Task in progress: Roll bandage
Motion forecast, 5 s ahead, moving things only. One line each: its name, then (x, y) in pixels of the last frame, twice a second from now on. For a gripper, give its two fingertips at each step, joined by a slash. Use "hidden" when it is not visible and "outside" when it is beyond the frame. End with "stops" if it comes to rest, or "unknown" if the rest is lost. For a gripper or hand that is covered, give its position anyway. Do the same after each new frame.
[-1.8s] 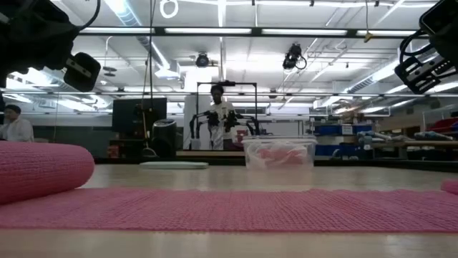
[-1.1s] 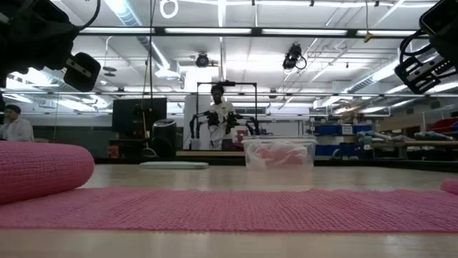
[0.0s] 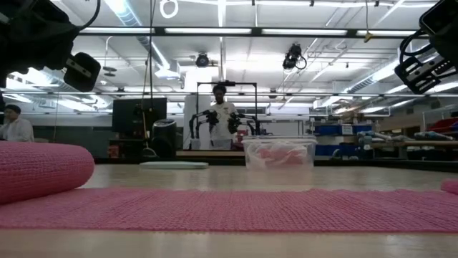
robot's left gripper: (72, 30)/(71, 29) (72, 30)/(71, 29) (72, 30)/(71, 30) (72, 30)/(71, 30) (72, 30)/(71, 30) (72, 21)/(72, 20) outside (92, 6)/(92, 6) outside outside outside

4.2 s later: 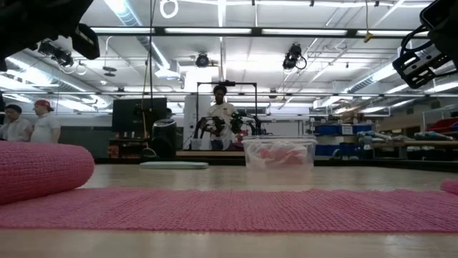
robot's left gripper: outside outside outside (106, 7)/(105, 7) (106, 11)/(106, 11) (107, 14)/(107, 14) (112, 33)/(111, 33) (145, 9)/(145, 9) (153, 1)/(153, 1) outside outside
robot's right gripper: outside outside outside outside (384, 6)/(383, 7) (368, 32)/(367, 33) (366, 30)/(365, 31) (358, 24)/(356, 25) (359, 27)/(357, 29) (336, 40)/(335, 42) (329, 58)/(328, 60)

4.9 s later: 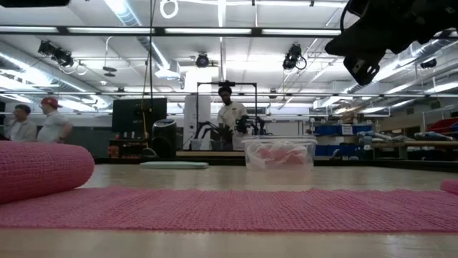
robot's left gripper: outside outside outside outside outside outside (7, 111)/(7, 111) (43, 140)/(43, 140) (93, 158)/(93, 159) (129, 103)/(129, 103) (48, 141)/(47, 141)
robot's right gripper: (328, 50)/(327, 52) (326, 90)/(325, 91) (346, 91)/(345, 92) (454, 123)/(450, 124) outside outside outside outside/(457, 149) (457, 144)/(454, 144) (446, 141)/(443, 142) (448, 143)/(445, 144)

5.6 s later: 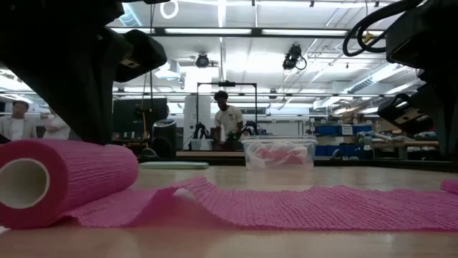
pink bandage: (188, 196) (199, 196) (188, 196) (188, 196) (186, 198) (185, 201) (185, 202) (186, 203) (186, 203) (188, 204) (209, 204)
robot's left gripper: (93, 148)/(93, 148) (143, 174)/(142, 174) (187, 123)/(187, 123) (115, 115)/(114, 115) (110, 164)/(110, 164) (143, 184)/(143, 185) (141, 143)/(140, 143) (163, 115)/(163, 115) (174, 112)/(174, 112) (165, 141)/(165, 141) (175, 141)/(175, 141)
robot's right gripper: (456, 158)/(453, 159) (457, 158)/(455, 159) (453, 156)/(450, 157) (447, 155)/(444, 155) (447, 155)/(444, 155) (447, 155)/(444, 155) (439, 154)/(436, 155) outside outside outside outside

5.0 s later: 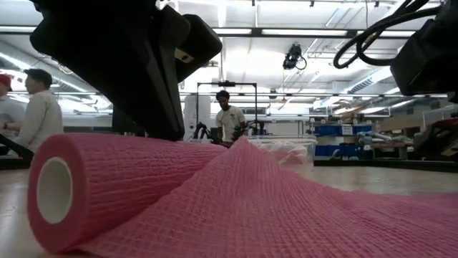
pink bandage: (209, 204) (226, 203) (243, 203) (240, 202) (251, 192) (278, 193) (277, 193) (278, 194) (284, 195) stops
robot's left gripper: (175, 141)/(175, 141) (189, 141)/(189, 141) (190, 140)/(190, 140) (192, 140)/(192, 140) (197, 143)/(196, 143) (220, 134)/(220, 134) (208, 114)/(208, 114) (200, 121)/(200, 121) (231, 142)/(230, 142) (272, 99)/(271, 99) (262, 93)/(262, 93)

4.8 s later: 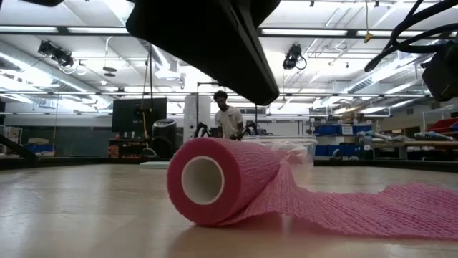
pink bandage: (287, 193) (287, 193) (288, 193) (289, 193) (291, 193) (292, 193) (293, 193) (294, 193) (294, 193) (303, 195) (311, 194)
robot's left gripper: (270, 98)/(270, 98) (243, 77)/(243, 77) (243, 111)/(243, 111) (250, 123)/(250, 123) (268, 152)/(268, 152) (309, 125)/(309, 125) (241, 123)/(240, 123) (248, 130)/(238, 132) (242, 136)/(230, 138) (273, 143)/(264, 148) (283, 139)/(276, 144)

